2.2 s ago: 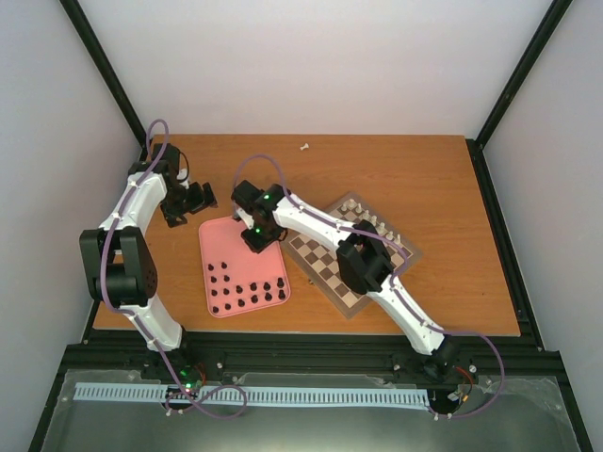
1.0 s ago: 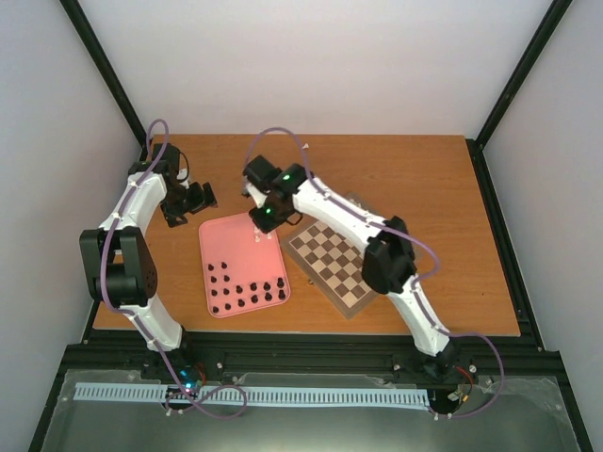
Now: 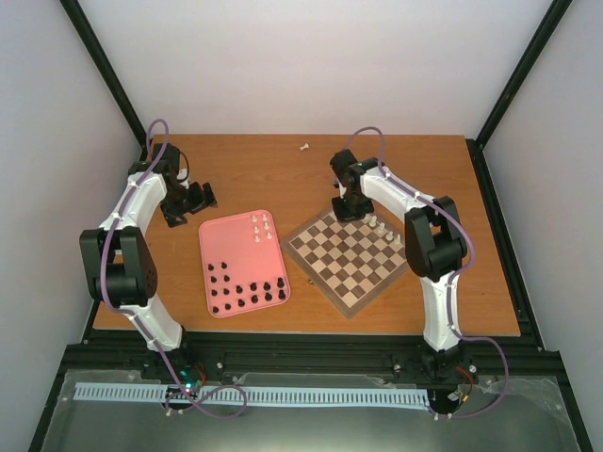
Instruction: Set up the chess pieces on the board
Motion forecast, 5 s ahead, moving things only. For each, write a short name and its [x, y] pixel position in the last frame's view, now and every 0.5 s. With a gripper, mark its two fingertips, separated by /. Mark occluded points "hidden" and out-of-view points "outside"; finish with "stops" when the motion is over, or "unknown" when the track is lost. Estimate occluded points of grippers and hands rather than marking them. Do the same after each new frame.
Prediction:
robot's right gripper: [347, 220]/[350, 219] [349, 215]/[352, 214] [349, 217]/[353, 216] [344, 218]/[356, 215] [308, 207]/[322, 203] [260, 234]/[270, 228] [261, 235]/[271, 229] [264, 239]/[272, 234] [264, 238]/[270, 235] [267, 236]/[269, 235] [272, 217]/[274, 216]

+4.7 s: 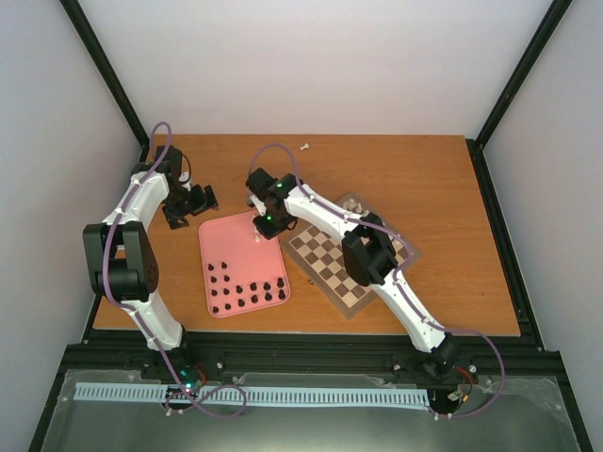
robot's right gripper: [268, 234]/[270, 233] [302, 207]/[303, 207] [349, 223]/[351, 223] [356, 218]/[358, 218] [358, 219]/[360, 218] [357, 222]/[360, 221] [357, 221]/[360, 220] [355, 221]/[361, 220] [341, 215]/[354, 212] [275, 205]/[287, 200] [259, 226]/[269, 220]

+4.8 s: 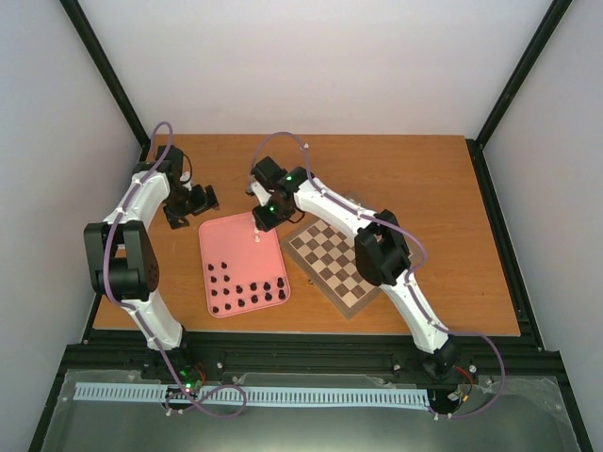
robot's right gripper: [259, 227]/[269, 222] [259, 229]/[269, 223] [265, 224]/[273, 220] [265, 224]/[271, 221] [264, 226]/[272, 221] [261, 218]/[269, 214] [260, 225]/[268, 221] [260, 228]/[268, 224] [261, 228]/[267, 225] [264, 225]/[265, 224] [264, 205]/[265, 205]

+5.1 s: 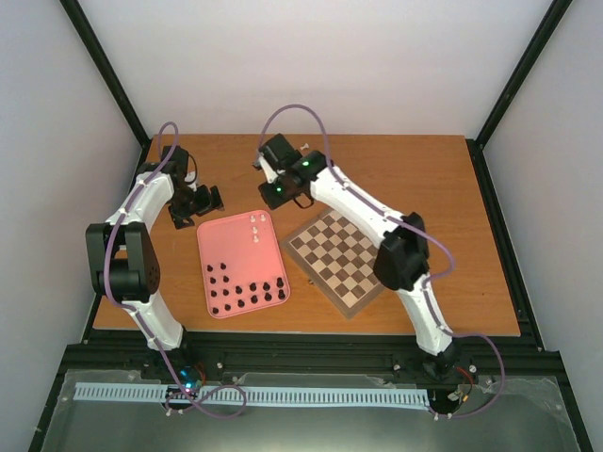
robot's right gripper: [270, 198]/[272, 197] [349, 225]/[350, 225] [361, 227]/[362, 227] [364, 225]/[366, 225] [364, 226]/[367, 225] [362, 228]/[370, 227] [348, 220]/[366, 216] [283, 205]/[299, 198] [249, 237]/[263, 228] [249, 243]/[259, 236] [252, 240]/[259, 235]

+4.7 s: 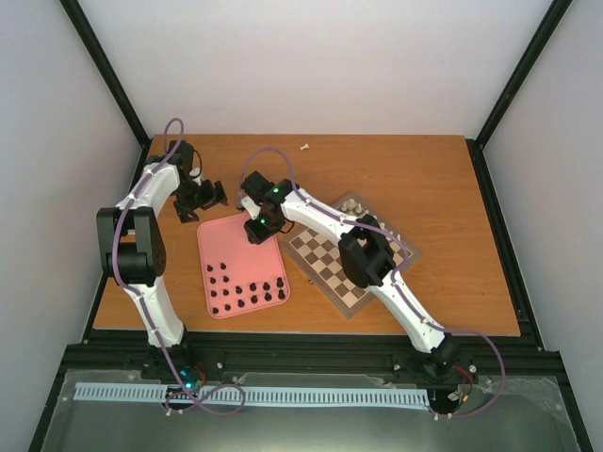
robot's right gripper: [251, 242]/[260, 236] [254, 239]/[258, 236] [257, 236]/[259, 235] [296, 215]/[298, 214] [364, 238]/[366, 238] [372, 234]/[374, 234] [372, 234]/[374, 234] [371, 235]/[375, 234] [367, 230]/[378, 229] [361, 220]/[374, 218] [279, 212]/[291, 207]

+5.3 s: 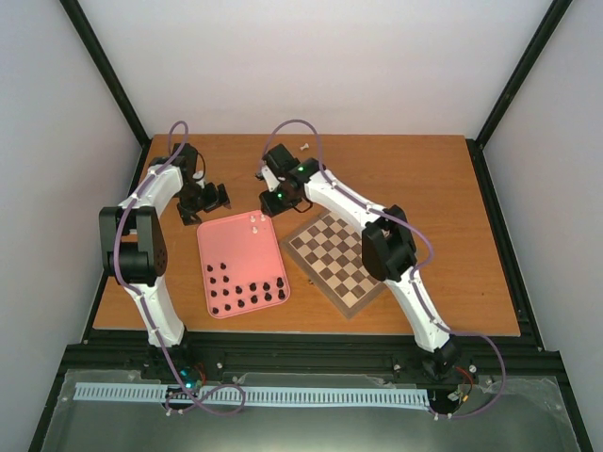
robot's right gripper: [263, 212]/[274, 207] [257, 220]/[266, 216] [255, 218]/[264, 214] [258, 220]/[264, 217] [262, 217]/[263, 216] [264, 199]/[266, 199] [341, 229]/[342, 229] [374, 245]/[375, 245] [381, 244]/[383, 244] stops

